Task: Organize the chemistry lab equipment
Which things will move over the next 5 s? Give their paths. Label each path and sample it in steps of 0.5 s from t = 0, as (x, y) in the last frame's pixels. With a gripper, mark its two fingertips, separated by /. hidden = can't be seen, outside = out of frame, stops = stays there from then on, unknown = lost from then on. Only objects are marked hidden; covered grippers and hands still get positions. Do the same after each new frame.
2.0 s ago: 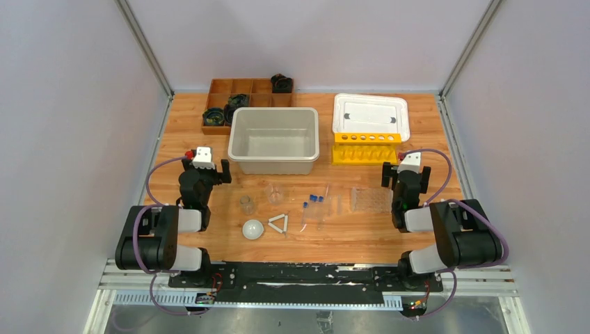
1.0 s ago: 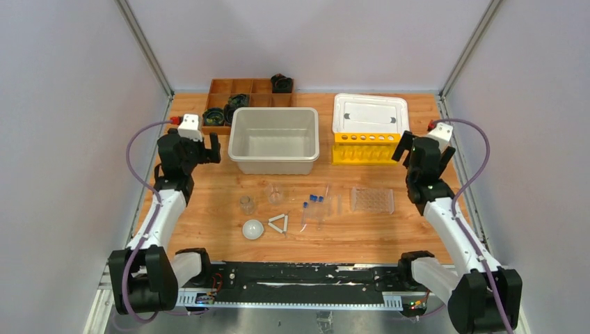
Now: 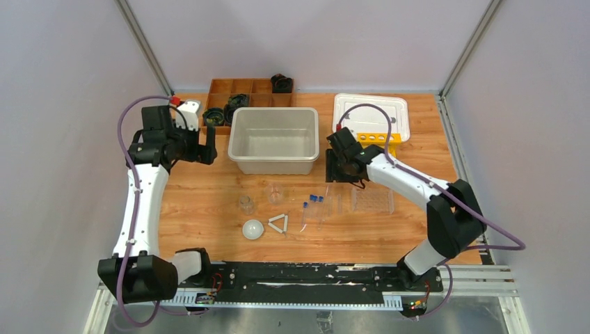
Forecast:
long clear test tube: (325, 203) (325, 203) (325, 203) (323, 206) (299, 186) (260, 172) (250, 171) (246, 171) (243, 170) hidden hidden
robot's left gripper: (189, 147)/(216, 153) (194, 149)/(220, 157) (195, 149)/(221, 156) (197, 143)/(223, 152) (220, 147)/(241, 160) (242, 162)/(255, 174) (249, 170)/(255, 176) (251, 173)/(253, 175) (247, 171)/(250, 174) (246, 174)/(248, 177) (234, 162)/(250, 177)
robot's right gripper: (329, 179)/(343, 180) (324, 185)/(335, 185) (322, 185)/(329, 185) (321, 182)/(325, 182) (296, 152)/(301, 152) (254, 132)/(259, 132) (246, 129)/(251, 128) (245, 126)/(252, 126) (240, 144)/(257, 141) (240, 153)/(244, 152) (335, 107)/(341, 106)

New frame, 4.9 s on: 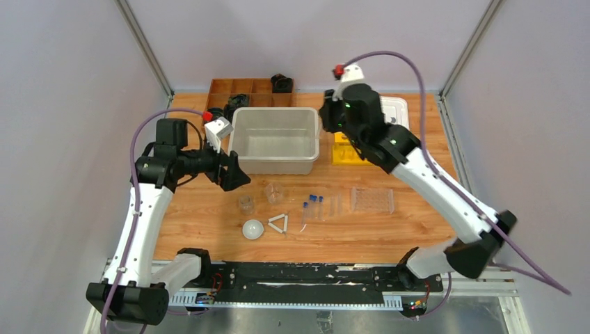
robot's left gripper: (234, 163)/(251, 179) (229, 156)/(248, 169) (228, 156)/(248, 169) (228, 156)/(247, 169) (227, 155)/(247, 169) (226, 155)/(246, 169) stops
robot's right gripper: (320, 111)/(325, 110) (382, 105)/(388, 105) (373, 114)/(378, 114) (374, 117)/(379, 117) (377, 119)/(381, 119) (373, 128)/(378, 128) (372, 133)/(377, 133) (370, 136)/(377, 137) (371, 126)/(386, 130) (337, 169)/(343, 170) (329, 196)/(334, 196)

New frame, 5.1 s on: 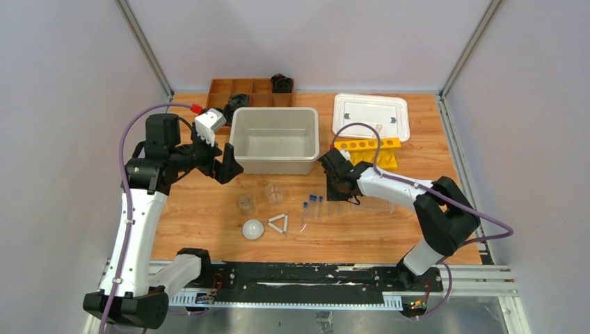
short clear test tube: (330, 206) (333, 206) (318, 195) (287, 171) (253, 166) (251, 165) (246, 163) (245, 166) hidden hidden hidden
robot's left gripper: (222, 152)/(244, 168) (222, 152)/(244, 168) (224, 153)/(244, 168) (234, 156)/(251, 172) (243, 161)/(254, 172) (250, 165)/(251, 167) (247, 170)/(249, 172) (246, 171)/(248, 174) (236, 162)/(251, 181) (230, 159)/(249, 175) (227, 160)/(247, 174)
robot's right gripper: (330, 198)/(334, 198) (329, 200)/(333, 200) (330, 192)/(330, 192) (286, 156)/(286, 156) (249, 151)/(249, 151) (248, 149)/(248, 149) (245, 146)/(257, 143) (240, 161)/(248, 158) (266, 152)/(268, 151) (361, 145)/(364, 146) (359, 143)/(362, 143)

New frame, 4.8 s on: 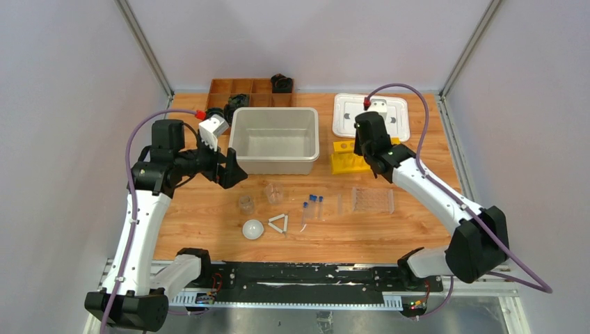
short clear test tube: (339, 204) (339, 204) (339, 204) (339, 204) (339, 204) (339, 204) (339, 204) (339, 204) (339, 204) (339, 205) (306, 186)
robot's right gripper: (362, 141)/(364, 141) (358, 144)/(360, 145) (356, 147)/(358, 147) (355, 149)/(358, 150) (353, 153)/(355, 153) (354, 150)/(357, 150) (351, 152)/(358, 154) (347, 149)/(356, 150) (333, 194)/(343, 194) (335, 200)/(339, 200) (323, 174)/(323, 174)

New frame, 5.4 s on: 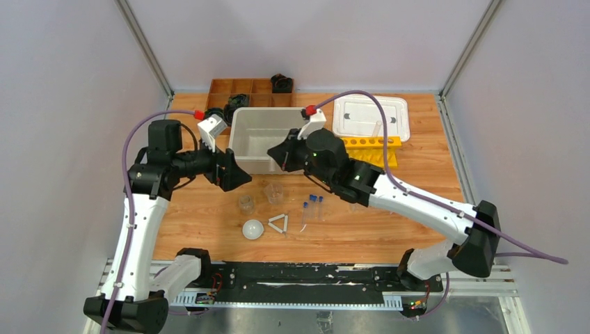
short clear test tube: (272, 165) (252, 162) (250, 162) (247, 162) (243, 162) (244, 161) hidden hidden hidden hidden hidden
robot's left gripper: (235, 162)/(252, 176) (244, 164)/(253, 173) (247, 164)/(251, 167) (248, 165)/(250, 167) (247, 168)/(248, 170) (245, 169)/(247, 172) (235, 159)/(252, 175) (232, 158)/(250, 172) stops
robot's right gripper: (272, 150)/(272, 150) (249, 147)/(249, 147) (246, 148)/(246, 148) (238, 143)/(251, 142) (237, 151)/(249, 149) (243, 150)/(245, 149) (317, 138)/(319, 137) (398, 142)/(400, 143) (394, 137)/(396, 138) (391, 137)/(393, 138) (390, 138)/(392, 139)

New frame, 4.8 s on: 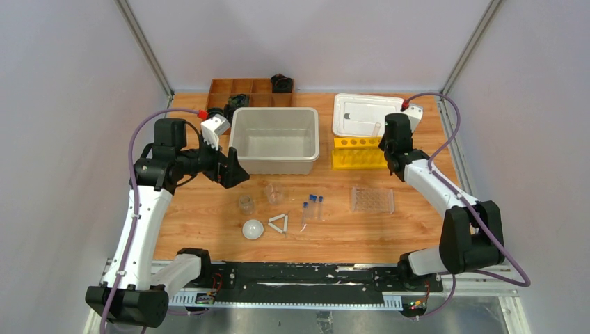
robot's right gripper: (390, 138)/(392, 139) (390, 139)/(392, 139) (389, 139)/(391, 140) (388, 141)/(390, 142) (387, 143)/(389, 143) (385, 145)/(392, 147) (350, 152)/(355, 153) (317, 196)/(323, 195) stops

